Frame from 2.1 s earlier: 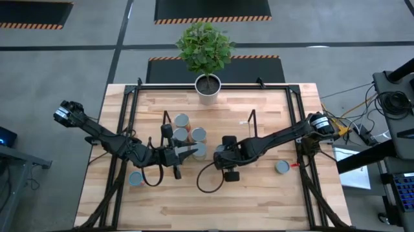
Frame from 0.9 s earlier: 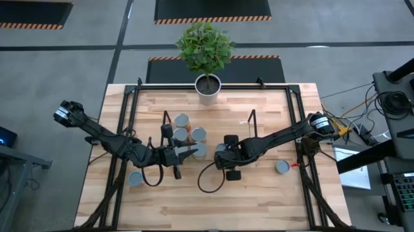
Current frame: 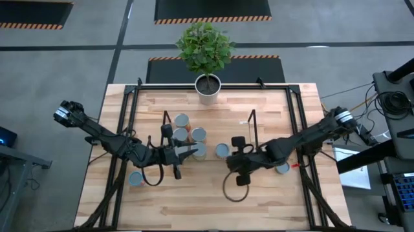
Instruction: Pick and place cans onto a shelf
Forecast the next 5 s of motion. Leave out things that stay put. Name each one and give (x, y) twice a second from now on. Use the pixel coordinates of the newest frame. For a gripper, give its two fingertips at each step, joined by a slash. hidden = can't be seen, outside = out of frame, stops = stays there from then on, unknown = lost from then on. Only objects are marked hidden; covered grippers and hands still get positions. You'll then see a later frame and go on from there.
robot's left gripper: (197, 144)/(198, 148) (193, 150)/(194, 153) (171, 165)/(172, 168) (142, 189)/(145, 191) (131, 182)/(141, 184) (129, 176)/(144, 180) (128, 175)/(144, 179) (129, 177)/(144, 179) (133, 181)/(146, 182) (130, 179)/(143, 181) (138, 180)/(151, 181)
robot's right gripper: (226, 161)/(226, 161) (233, 153)/(233, 153) (238, 154)/(238, 153) stops

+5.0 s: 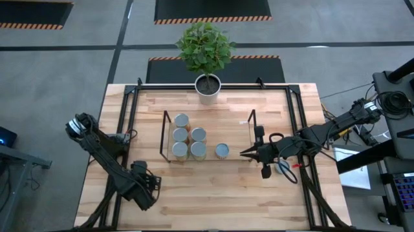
robot's left gripper: (138, 180)/(151, 181) (137, 179)/(150, 181) (137, 181)/(150, 181) (137, 180)/(150, 181) (142, 181)/(158, 181) (139, 180)/(155, 181) (140, 181)/(155, 182) (143, 186)/(156, 190) (186, 185)/(193, 197) (204, 148)/(213, 162) (213, 124)/(221, 136)
robot's right gripper: (240, 154)/(240, 154) (240, 154)/(240, 154) (240, 154)/(240, 154) (240, 154)/(240, 154) (240, 154)/(240, 154) (240, 154)/(240, 154) (240, 154)/(240, 154) (241, 154)/(241, 154) (247, 151)/(247, 151) (254, 154)/(254, 154) (258, 152)/(258, 152)

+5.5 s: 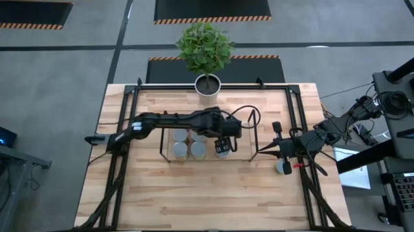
robot's left gripper: (220, 123)/(224, 136) (219, 120)/(225, 132) (218, 124)/(224, 135) (217, 124)/(223, 135) (214, 126)/(220, 137) (215, 125)/(222, 137) (218, 124)/(221, 137) (221, 128)/(222, 129) (219, 130)/(219, 130) (221, 133)/(221, 133) (221, 137)/(221, 137)

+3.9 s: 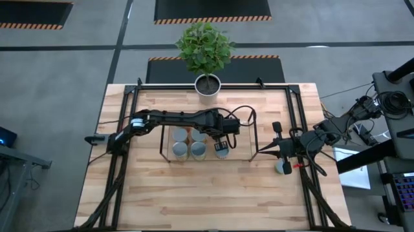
robot's left gripper: (219, 130)/(219, 130) (220, 132)/(220, 132) (221, 137)/(221, 137) (222, 139)/(222, 139) (223, 138)/(223, 138) (227, 152)/(227, 152) (226, 152)/(226, 152) (224, 153)/(224, 153) (223, 152)/(223, 152) (230, 150)/(230, 150) (227, 161)/(227, 161)

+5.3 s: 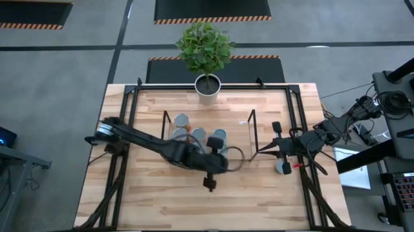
robot's left gripper: (228, 165)/(228, 165) (220, 150)/(220, 150) (212, 146)/(212, 146) (212, 146)/(212, 146) (212, 146)/(212, 146) (212, 146)/(212, 146) (211, 142)/(211, 142) (211, 142)/(211, 142) (209, 138)/(209, 138) (206, 137)/(206, 137) (195, 138)/(195, 138)
robot's right gripper: (258, 152)/(258, 152) (256, 162)/(256, 162) (265, 173)/(265, 172) (275, 167)/(275, 167) (284, 165)/(284, 165) (282, 169)/(285, 165) (278, 170)/(289, 160) (276, 172)/(287, 163) (277, 173)/(285, 167) (274, 186)/(279, 176) (260, 193)/(260, 178)

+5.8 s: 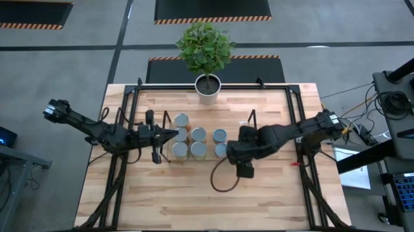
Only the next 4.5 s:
robot's right gripper: (238, 162)/(239, 148) (237, 157)/(238, 144) (239, 159)/(238, 147) (240, 158)/(239, 146) (241, 159)/(239, 147) (238, 160)/(236, 146) (238, 159)/(237, 145) (238, 157)/(237, 146) stops

